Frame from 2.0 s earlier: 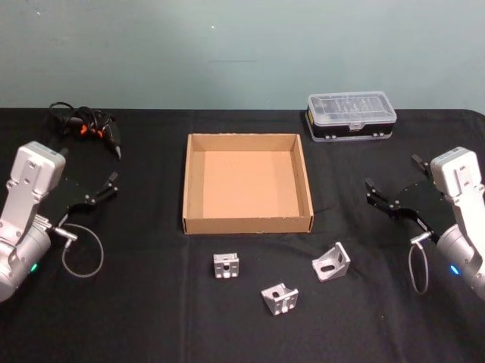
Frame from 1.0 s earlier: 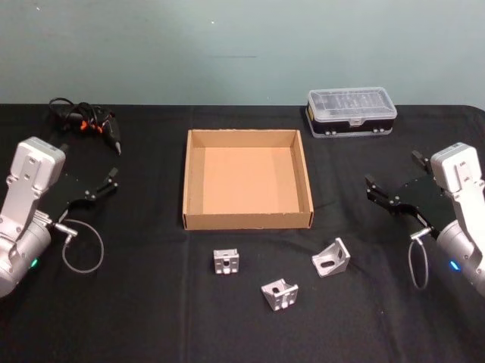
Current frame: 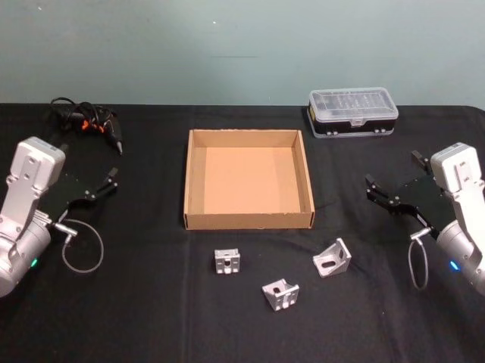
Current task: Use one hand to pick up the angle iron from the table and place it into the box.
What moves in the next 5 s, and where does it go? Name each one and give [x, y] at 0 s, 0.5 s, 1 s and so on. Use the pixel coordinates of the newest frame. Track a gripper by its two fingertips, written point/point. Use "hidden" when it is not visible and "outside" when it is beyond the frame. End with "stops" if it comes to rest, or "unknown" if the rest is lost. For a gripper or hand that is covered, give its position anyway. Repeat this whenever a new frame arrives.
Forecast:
silver angle bracket: [332, 261] [332, 261] [332, 261] [332, 261] [332, 261] [332, 261] [332, 261] [332, 261] [332, 261] [334, 263] [333, 222]
robot's right gripper: [371, 180]/[414, 157] [371, 179]/[414, 155] [366, 190]/[408, 167] [339, 229]/[377, 201] [331, 253]/[367, 224] [325, 255]/[362, 230] [323, 253]/[361, 230] [326, 251]/[358, 231] [335, 245]/[349, 237] [341, 243]/[345, 240] [342, 215]/[346, 213]

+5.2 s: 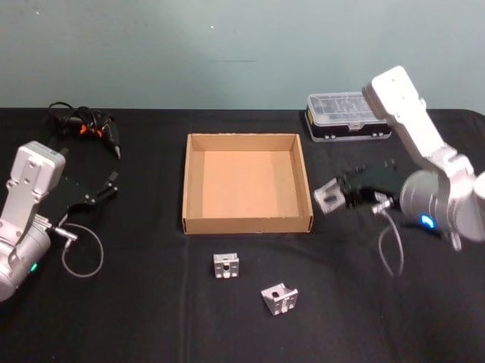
silver angle bracket: [333, 194] [296, 151] [267, 159] [266, 167] [267, 172] stops
robot's right gripper: [342, 178]/[346, 175] [303, 135]/[307, 133] [272, 142]/[276, 140] [271, 154]/[274, 152] [266, 157]/[277, 148] [258, 162]/[285, 142] [256, 175]/[287, 144] [269, 224]/[289, 180] [292, 260]/[304, 215] [303, 289]/[304, 239] [290, 272]/[300, 225]

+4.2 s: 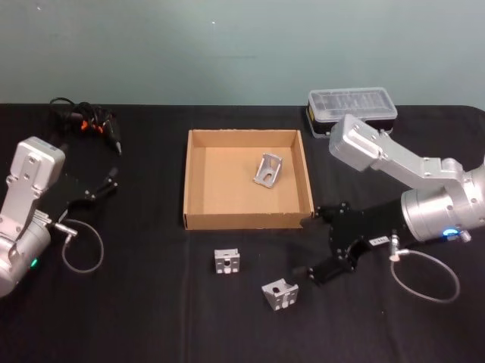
silver angle bracket: [280, 297] [280, 297] [280, 297] [280, 297] [280, 297] [280, 297] [281, 296] [281, 289] [282, 282] [278, 271] [255, 209]
robot's right gripper: [300, 274]/[306, 227] [298, 279]/[302, 230] [294, 285]/[300, 236] [299, 306]/[297, 254] [290, 310]/[287, 259] [284, 310]/[282, 261] [283, 309]/[281, 260] [282, 300]/[281, 269] [283, 287]/[283, 279] [280, 274]/[280, 270] [257, 209]/[257, 205]

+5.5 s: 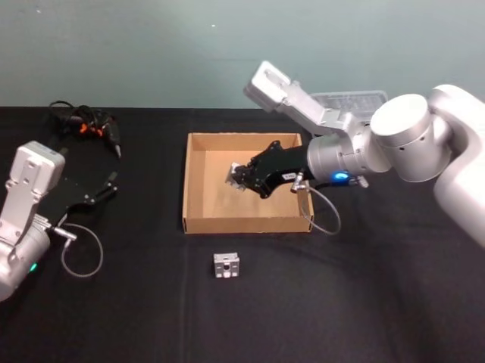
silver angle bracket: [238, 176] [231, 164] [230, 165] [220, 182] stops
robot's right gripper: [238, 174]/[240, 171] [229, 167]/[231, 164] [226, 170]/[228, 167] [223, 172]/[229, 163] [217, 180]/[233, 155] [218, 182]/[240, 145] [226, 216]/[243, 172] [226, 278]/[230, 226] [234, 291]/[238, 242] [230, 288]/[237, 240] [221, 286]/[229, 239]

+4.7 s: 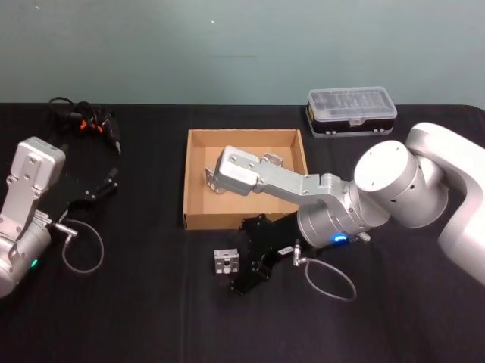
silver angle bracket: [227, 263] [227, 263] [227, 263] [227, 264] [227, 265] [228, 242] [229, 192] [240, 177] [246, 180] [249, 189] [252, 204]
robot's right gripper: [227, 287]/[234, 240] [219, 286]/[227, 239] [219, 284]/[226, 241] [221, 273]/[225, 251] [225, 263]/[225, 259] [223, 257]/[223, 253] [222, 198]/[223, 195] [238, 172]/[239, 169] [245, 181]/[247, 179] [243, 182]/[246, 177] [237, 190]/[249, 170]

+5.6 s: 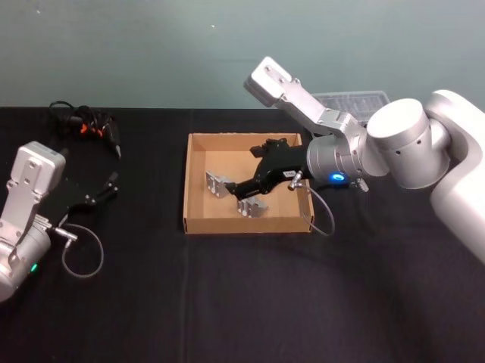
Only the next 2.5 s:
robot's right gripper: [231, 187]/[254, 152] [253, 141]/[285, 108] [276, 133]/[312, 102] stops

